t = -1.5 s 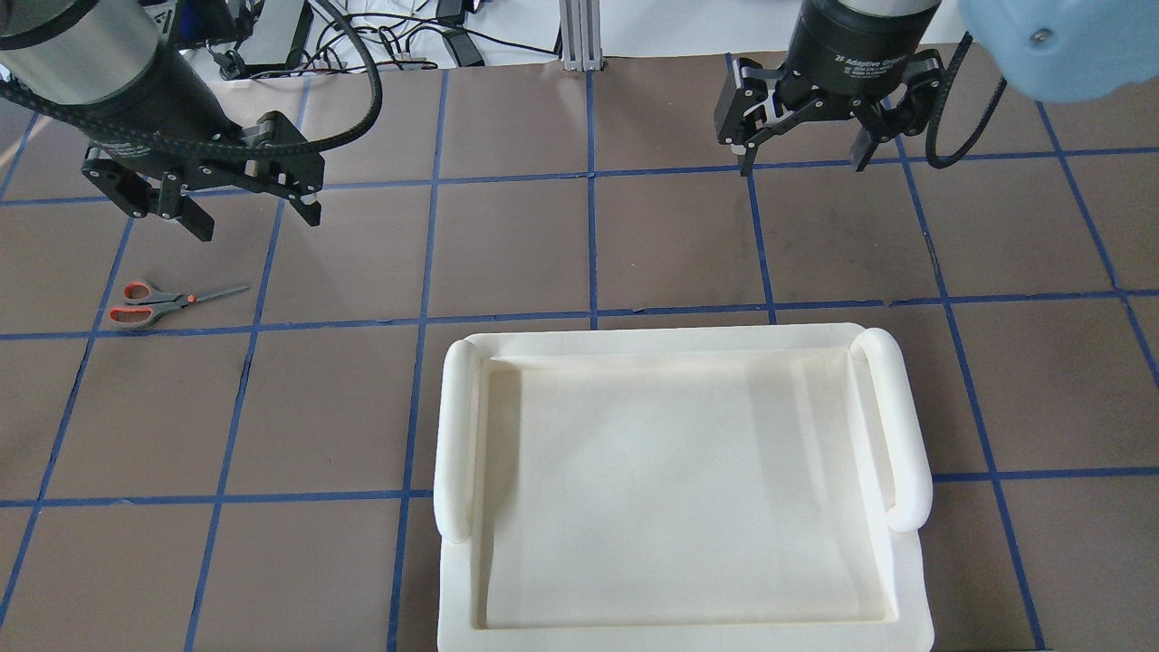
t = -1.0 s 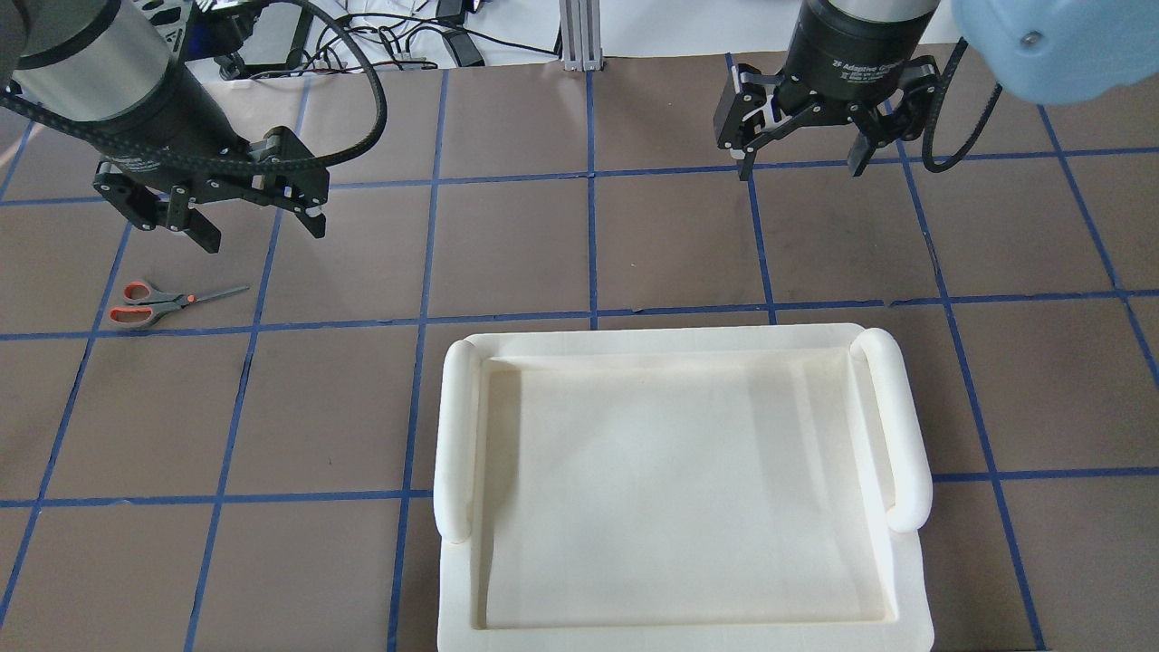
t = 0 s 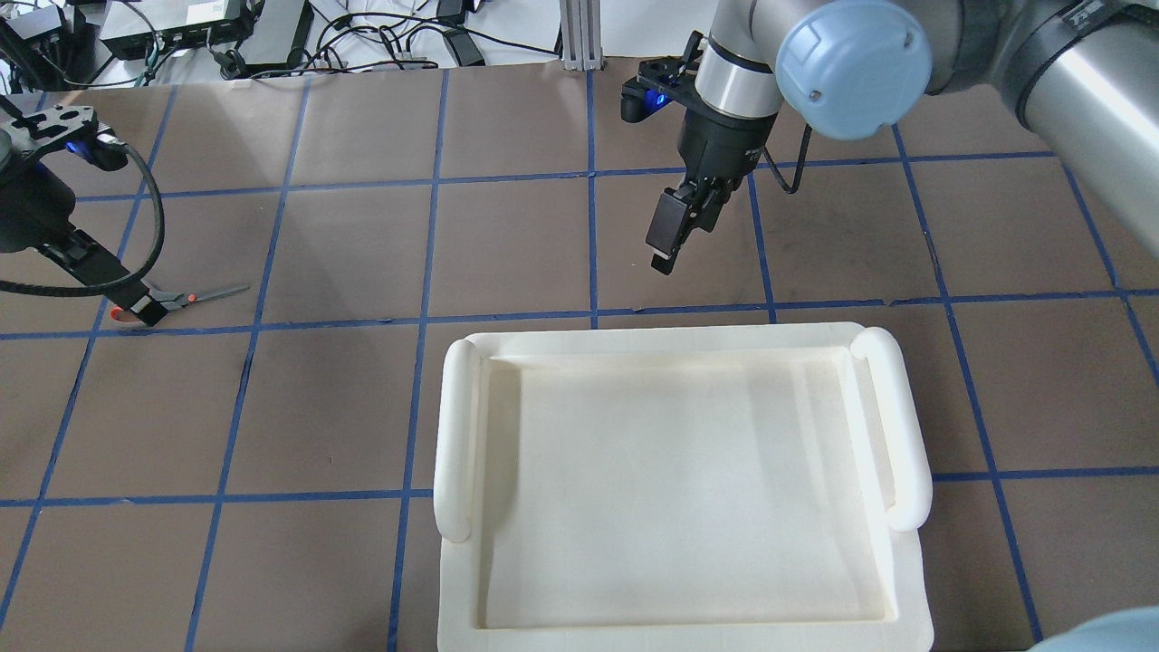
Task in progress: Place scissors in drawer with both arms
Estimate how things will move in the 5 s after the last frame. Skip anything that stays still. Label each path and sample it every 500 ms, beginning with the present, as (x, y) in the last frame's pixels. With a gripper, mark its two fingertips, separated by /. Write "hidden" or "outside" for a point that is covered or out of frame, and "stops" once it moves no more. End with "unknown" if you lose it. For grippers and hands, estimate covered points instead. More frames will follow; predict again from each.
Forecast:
orange-handled scissors: (174, 302) (174, 302) (174, 302) (174, 302) (174, 302) (174, 302) (172, 302) (163, 302) (156, 287) (156, 259) (173, 225)
wooden drawer with white handle: hidden hidden hidden hidden hidden hidden hidden hidden (639, 368) (637, 347) (637, 328)
white tray-topped cabinet: (683, 491) (683, 491) (683, 491) (683, 491) (683, 491) (683, 491) (683, 491) (678, 460) (681, 474) stops
robot's left gripper: (117, 287)/(161, 320) (88, 275)/(98, 328) (94, 258)/(89, 315) (137, 255)/(128, 310) (158, 272)/(147, 325) (171, 284)/(159, 331) (174, 291)/(164, 330) (169, 299)/(164, 318) (163, 283)/(158, 301) (161, 251)/(156, 271) (177, 218)/(170, 238)
robot's right gripper: (664, 270)/(703, 230) (672, 315)/(675, 266) (657, 335)/(645, 286) (657, 335)/(646, 298) (655, 340)/(646, 302) (661, 358)/(653, 320) (663, 373)/(655, 336) (656, 354)/(651, 327) (647, 296)/(646, 289) (638, 256)/(636, 250) (638, 241)/(636, 236)

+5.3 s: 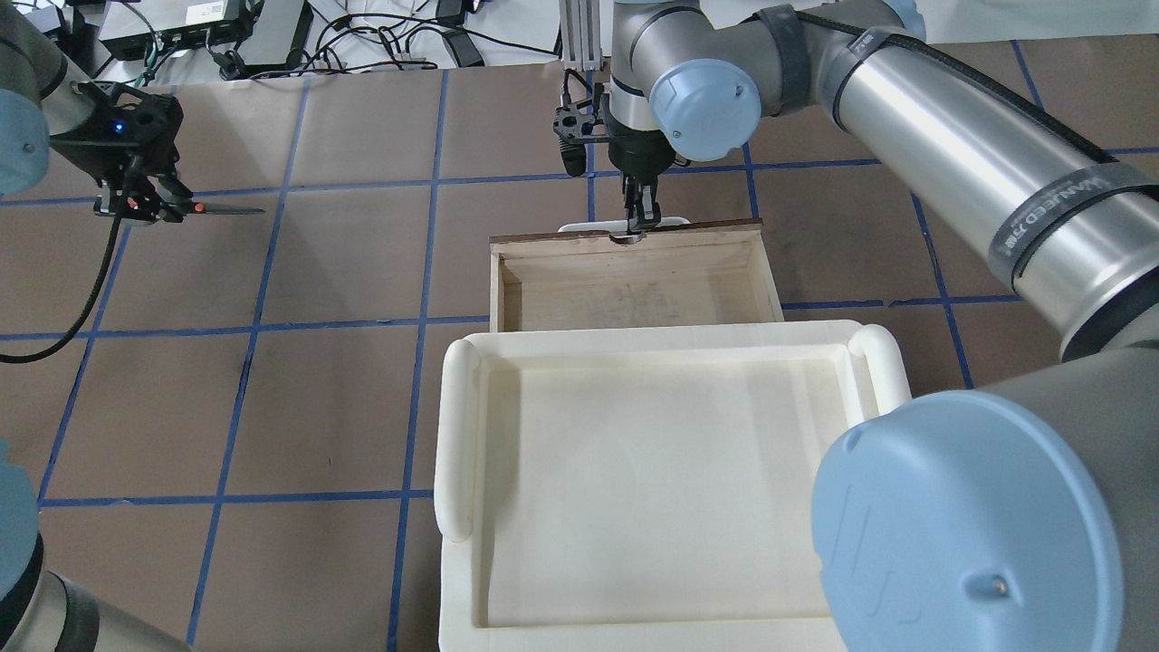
orange-handled scissors: (186, 206) (210, 206) (234, 206) (244, 209) (282, 211) (395, 215) (513, 240) (561, 275) (609, 311) (625, 324) (625, 324)
robot's left gripper: (190, 201)/(182, 222) (210, 181)/(200, 203) (249, 187)/(236, 210) (244, 203)/(229, 227) (264, 204)/(251, 228) (397, 199)/(394, 225) (519, 229)/(526, 253) (612, 261)/(617, 286) (625, 308)/(626, 333) (619, 323)/(620, 348) (620, 317)/(620, 341)
robot's right gripper: (637, 235)/(636, 230) (635, 234)/(634, 227) (646, 199)/(646, 181) (677, 170)/(682, 134) (737, 187)/(775, 143) (790, 191)/(872, 166) (802, 191)/(897, 189) (795, 191)/(891, 193) (775, 196)/(871, 200) stops

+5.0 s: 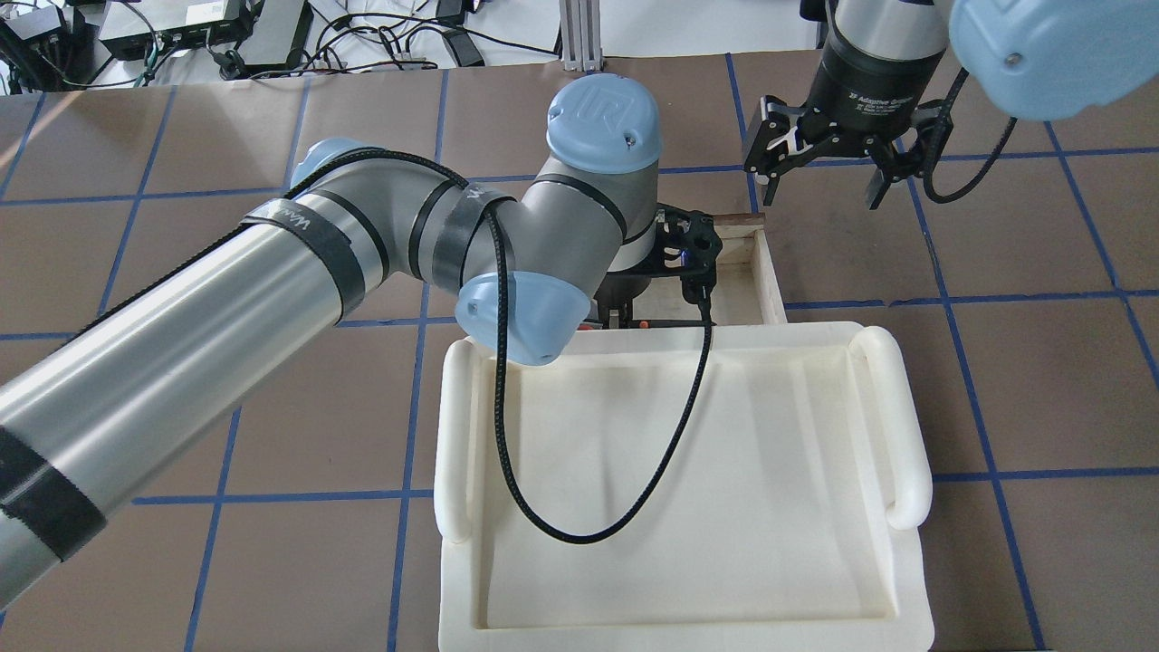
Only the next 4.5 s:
robot's left gripper: (620, 317)/(620, 341) (617, 310)/(617, 334) (619, 310)/(619, 336) (621, 288)/(621, 334) (571, 243)/(578, 310) (462, 216)/(488, 288) (316, 243)/(373, 295) (223, 241)/(311, 257) (212, 228)/(310, 221) (211, 213)/(310, 205)
robot's right gripper: (771, 197)/(867, 201) (765, 179)/(858, 183) (763, 170)/(855, 173) (765, 176)/(857, 179) (761, 181)/(853, 184) (759, 183)/(851, 186) stops

